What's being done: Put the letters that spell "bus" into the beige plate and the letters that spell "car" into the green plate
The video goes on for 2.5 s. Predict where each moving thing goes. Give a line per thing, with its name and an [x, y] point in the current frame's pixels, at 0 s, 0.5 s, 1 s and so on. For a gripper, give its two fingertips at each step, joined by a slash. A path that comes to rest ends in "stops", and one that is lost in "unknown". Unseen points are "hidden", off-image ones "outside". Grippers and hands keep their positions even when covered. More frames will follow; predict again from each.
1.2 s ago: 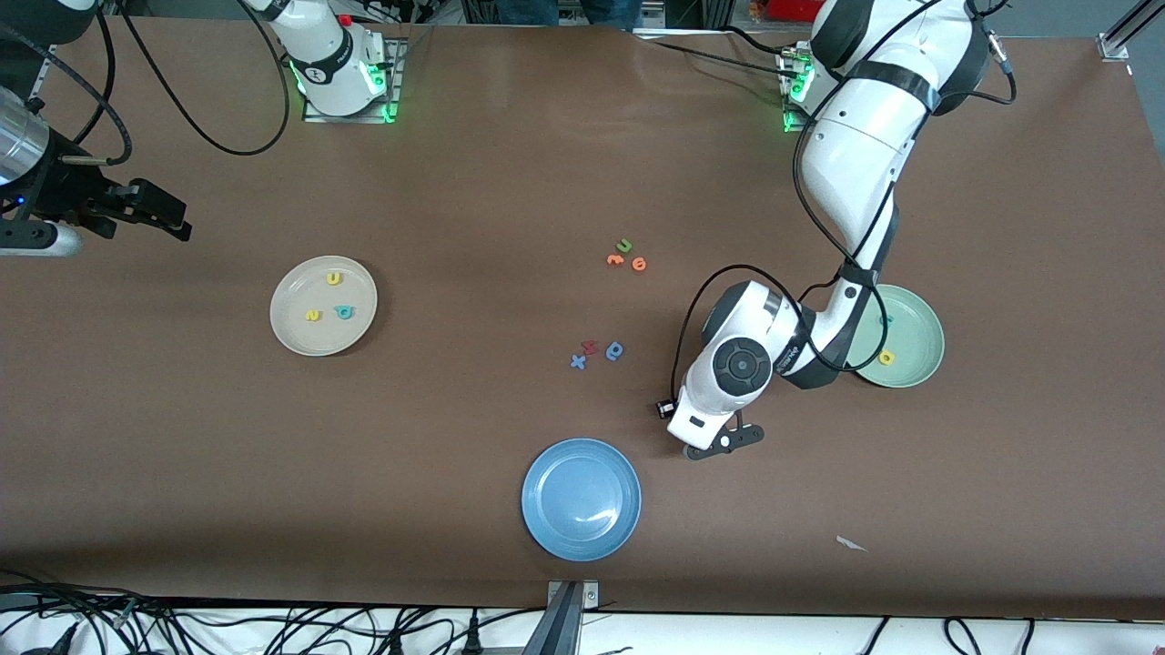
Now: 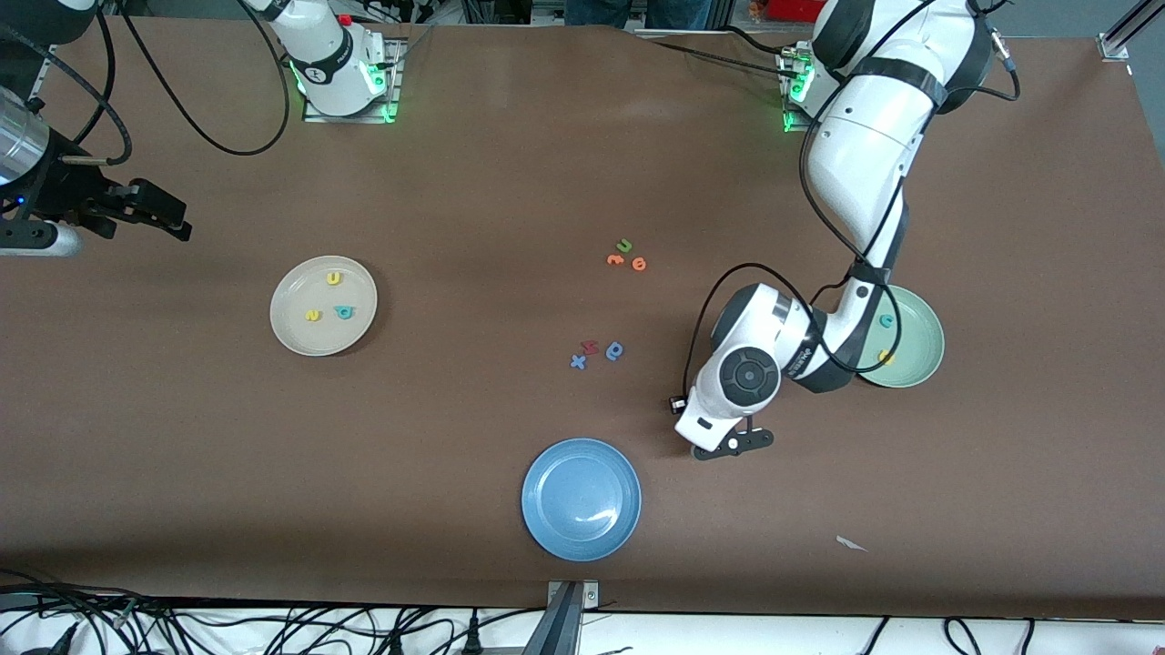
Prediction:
robot's left gripper: [694, 403]/[708, 400] [762, 393]/[778, 393] [848, 362]/[864, 366] [873, 342]/[889, 347] [885, 331]/[932, 344] [921, 326]/[980, 340]

